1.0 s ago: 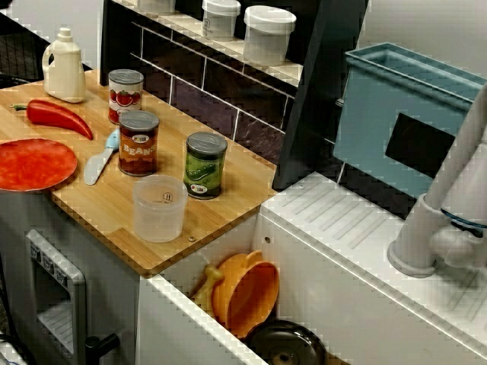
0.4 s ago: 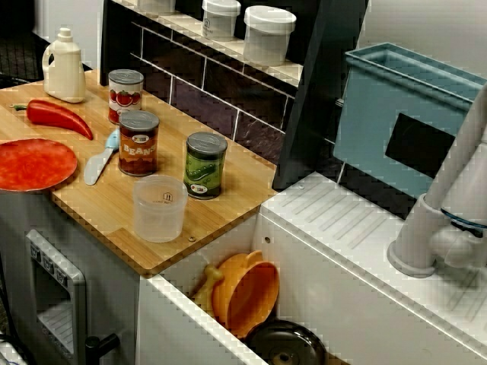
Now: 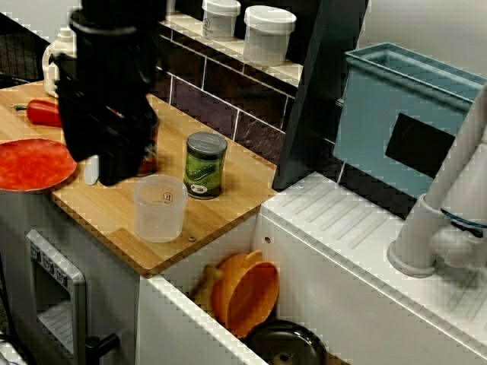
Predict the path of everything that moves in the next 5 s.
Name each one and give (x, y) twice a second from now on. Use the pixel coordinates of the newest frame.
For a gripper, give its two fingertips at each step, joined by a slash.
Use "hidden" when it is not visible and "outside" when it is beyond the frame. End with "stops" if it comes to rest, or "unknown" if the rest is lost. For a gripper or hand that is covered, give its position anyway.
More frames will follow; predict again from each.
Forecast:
translucent plastic cup: (160, 208) (160, 208) (160, 208) (160, 208) (160, 208) (160, 208) (160, 208) (160, 208) (150, 200) (145, 173) (140, 105)
black robot gripper: (78, 159)/(108, 183) (125, 174)/(149, 198) (157, 171)/(180, 193) (166, 169)/(188, 192) (150, 179)/(172, 202) (153, 188)/(175, 211) (155, 194)/(177, 217) (157, 205)/(178, 229) (157, 214)/(164, 221) (154, 184)/(160, 191) (150, 111)/(157, 117)

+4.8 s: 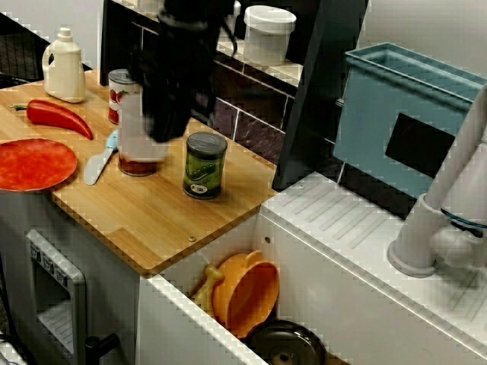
translucent plastic cup: (143, 129) (136, 70) (139, 29) (145, 13) (139, 7) (139, 3) (148, 2) (157, 2) (163, 3) (169, 4) (172, 5)
black robot gripper: (153, 135)/(160, 141) (145, 74)/(152, 80) (148, 32)/(156, 38) (155, 12)/(162, 18) (148, 4)/(155, 10) outside outside outside outside outside outside

